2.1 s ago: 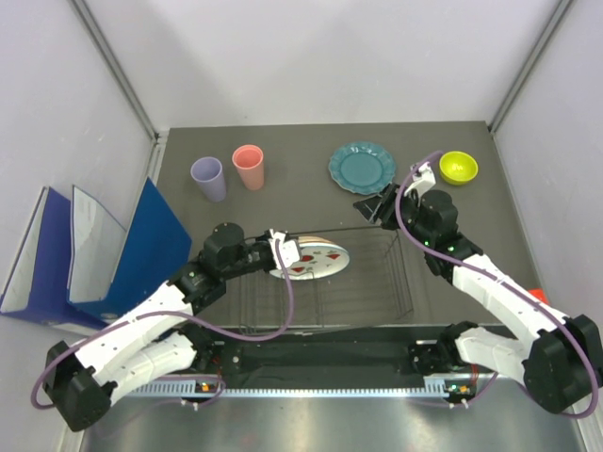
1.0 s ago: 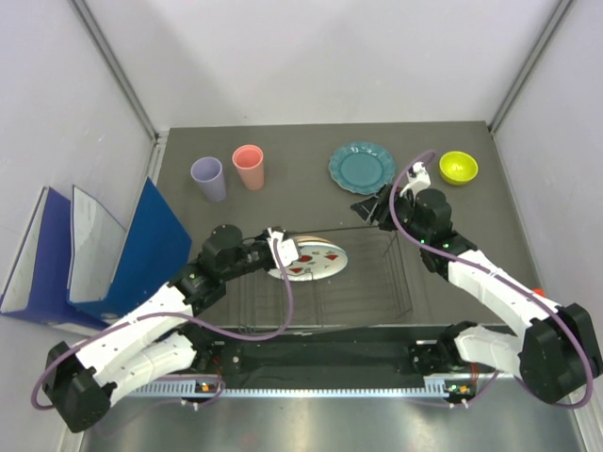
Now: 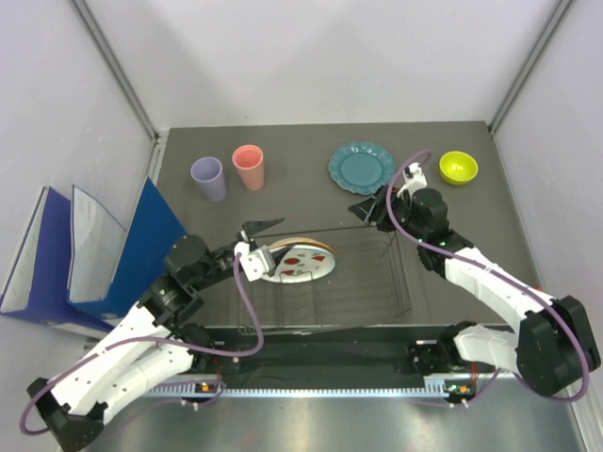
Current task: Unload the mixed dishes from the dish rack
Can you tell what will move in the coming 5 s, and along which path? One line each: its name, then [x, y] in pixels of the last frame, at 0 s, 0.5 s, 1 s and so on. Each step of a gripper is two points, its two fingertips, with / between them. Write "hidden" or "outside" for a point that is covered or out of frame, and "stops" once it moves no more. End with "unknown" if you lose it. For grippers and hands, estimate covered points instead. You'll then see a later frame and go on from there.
white watermelon-pattern plate: [297, 264] [297, 264] [297, 266] [299, 270] [298, 271] [299, 263] [311, 242] [321, 192] [323, 121] [317, 115] [317, 113]
tan plate with branch pattern: [297, 254] [297, 254] [297, 254] [297, 254] [297, 254] [297, 254] [297, 254] [296, 257] [294, 264] [293, 268] [293, 268]
robot's left gripper: [285, 220]/[295, 243] [284, 244]/[289, 262] [283, 249]/[286, 261] [284, 258]/[287, 266] [284, 264]/[285, 268] [282, 259]/[283, 264] [291, 232]/[293, 237] [302, 208]/[304, 213] [305, 98]/[310, 100] [290, 121]/[293, 120] [300, 119]/[303, 118]
robot's right gripper: [350, 208]/[364, 211] [349, 207]/[362, 211] [348, 209]/[361, 213] [349, 212]/[362, 216] [349, 213]/[362, 217] [349, 213]/[362, 217] [350, 202]/[363, 206] [381, 169]/[396, 173] [398, 154]/[414, 159] [391, 159]/[409, 165] [365, 153]/[385, 159]

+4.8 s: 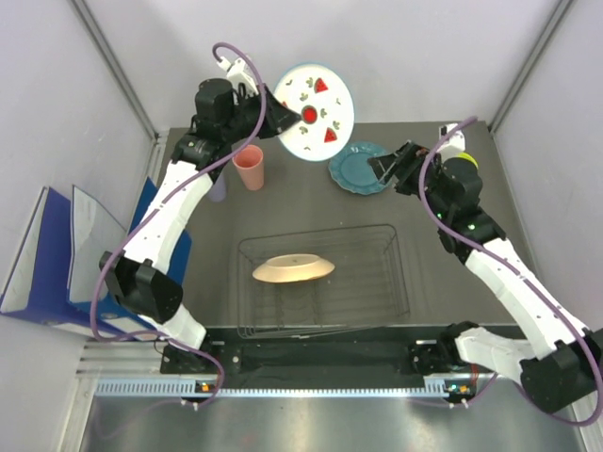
white watermelon-pattern plate: [314, 112] [320, 114] [325, 115] [326, 116] [327, 117] [336, 126] [395, 122] [404, 186] [412, 202] [411, 209] [410, 214]
robot's left gripper: [295, 116]/[298, 116] [304, 120]/[307, 119] [307, 121]/[309, 119] [310, 124]/[311, 122] [308, 123]/[310, 121] [301, 121]/[308, 107] [266, 143]/[273, 123] [262, 156]/[270, 136] [263, 164]/[271, 144] [264, 168]/[272, 148] [265, 170]/[273, 150]
robot's right gripper: [371, 159]/[392, 165] [363, 138]/[378, 145] [353, 124]/[360, 129] [347, 125]/[349, 127] [346, 126]/[346, 127] [352, 136]/[352, 137] [412, 135]/[413, 136] [425, 197]/[425, 198] [429, 216]/[430, 217] [426, 221]/[426, 222] [422, 220]/[427, 232]

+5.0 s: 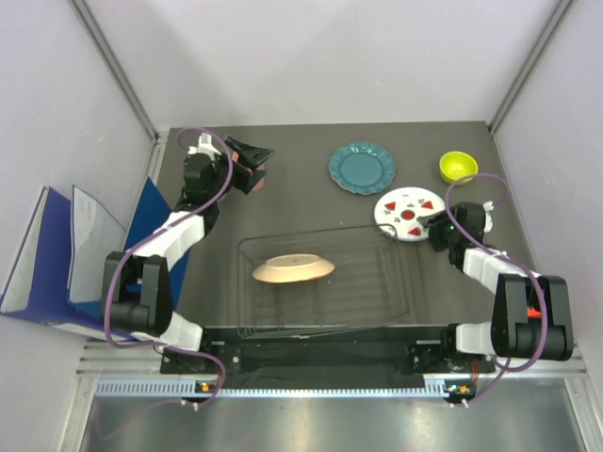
robot's left gripper: [265, 170]/[273, 150] [269, 181]/[279, 160] [269, 186]/[282, 166] [256, 156]/[284, 152] [237, 217]/[265, 243] [242, 244]/[263, 272] [260, 242]/[278, 274] [273, 152]/[307, 162] [323, 227]/[338, 261] [261, 227]/[281, 254] [265, 258]/[278, 284]
robot's right gripper: [422, 220]/[427, 232] [420, 226]/[429, 243] [422, 234]/[432, 250] [439, 170]/[449, 184] [407, 173]/[418, 182] [398, 186]/[409, 195] [389, 188]/[399, 197] [381, 178]/[394, 185] [386, 179]/[400, 184] [384, 185]/[397, 191] [381, 189]/[394, 195]

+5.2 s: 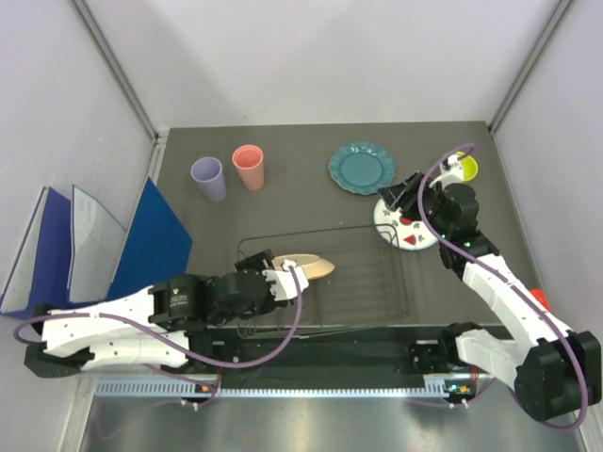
tan plate with branch pattern: [293, 268] [293, 268] [293, 268] [295, 266] [296, 263] [303, 248] [315, 223] [320, 212] [325, 202] [331, 192] [341, 186]
robot's left gripper: [265, 262]/[277, 289] [271, 267]/[281, 291] [273, 262]/[282, 279] [274, 266]/[276, 269] [274, 263]/[275, 265] [279, 247]/[280, 249] [292, 219]/[294, 221] [293, 198]/[295, 199] [289, 186]/[290, 187] [296, 189]/[297, 188] [307, 180]/[308, 180]
robot's right gripper: [380, 190]/[393, 195] [379, 190]/[392, 196] [377, 192]/[390, 198] [376, 194]/[388, 200] [376, 194]/[388, 200] [376, 194]/[388, 200] [390, 170]/[402, 176] [401, 167]/[413, 173] [397, 172]/[415, 178] [385, 188]/[399, 192] [372, 187]/[384, 191]

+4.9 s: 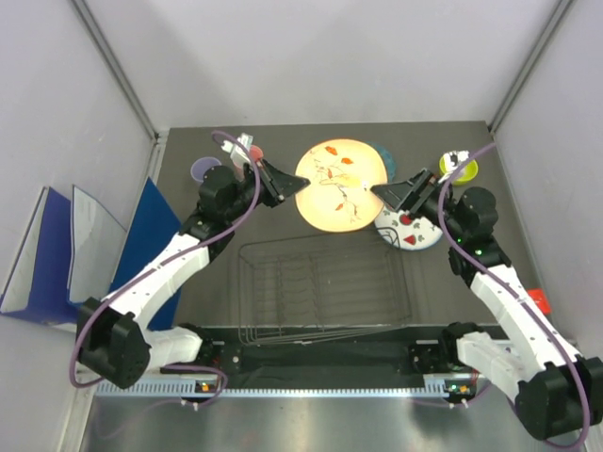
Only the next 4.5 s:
tan plate with branch pattern: [341, 186] [342, 186] [344, 186] [348, 133] [365, 149] [359, 154] [357, 156] [361, 165] stops
robot's left gripper: [307, 180]/[308, 180] [310, 181]/[310, 180] [294, 165]/[312, 158] [261, 165]/[282, 154] [262, 188]/[283, 177] [265, 193]/[286, 183] [268, 198]/[289, 187] [271, 201]/[292, 190] [275, 208]/[296, 197] [260, 208]/[286, 199]
robot's right gripper: [373, 187]/[385, 191] [362, 187]/[364, 188] [364, 187]/[366, 188] [369, 133]/[371, 135] [378, 157]/[380, 159] [372, 161]/[374, 163] [369, 161]/[374, 167] [370, 167]/[380, 178] [385, 172]/[399, 182] [391, 149]/[408, 159]

